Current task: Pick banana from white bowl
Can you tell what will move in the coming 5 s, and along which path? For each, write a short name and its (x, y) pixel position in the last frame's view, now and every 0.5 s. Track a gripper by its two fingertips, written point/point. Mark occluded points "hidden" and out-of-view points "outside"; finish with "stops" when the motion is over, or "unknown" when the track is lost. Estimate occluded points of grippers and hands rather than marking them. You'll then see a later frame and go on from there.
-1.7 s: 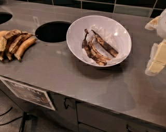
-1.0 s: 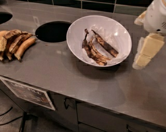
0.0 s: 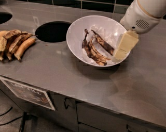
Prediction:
robot gripper with yellow fingers: (114, 61)/(119, 26) (105, 54)/(116, 28) (101, 52)/(113, 30) (96, 52)/(108, 31) (92, 51)/(105, 33) (93, 50)/(106, 34) (92, 53)/(106, 36) (88, 54)/(104, 36) (90, 50)/(105, 35) (95, 47)/(108, 34) (101, 47)/(113, 35)

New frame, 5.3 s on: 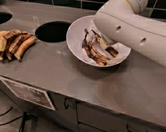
robot gripper with yellow fingers: (103, 48)/(113, 36) (102, 49)/(112, 37) (100, 50)/(111, 38) (98, 49)/(109, 37) (95, 48)/(106, 37) (95, 49)/(107, 38) (96, 50)/(107, 38) (97, 51)/(108, 39) (98, 52)/(108, 40) (99, 52)/(109, 42) (101, 51)/(109, 43)

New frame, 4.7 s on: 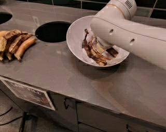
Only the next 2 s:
dark brown overripe banana: (106, 46) (106, 45) (107, 44) (108, 42) (109, 40)
robot gripper with yellow fingers: (100, 52)/(109, 43) (102, 51)/(109, 44) (104, 49)/(109, 43) (105, 47)/(111, 41) (107, 46)/(112, 39)

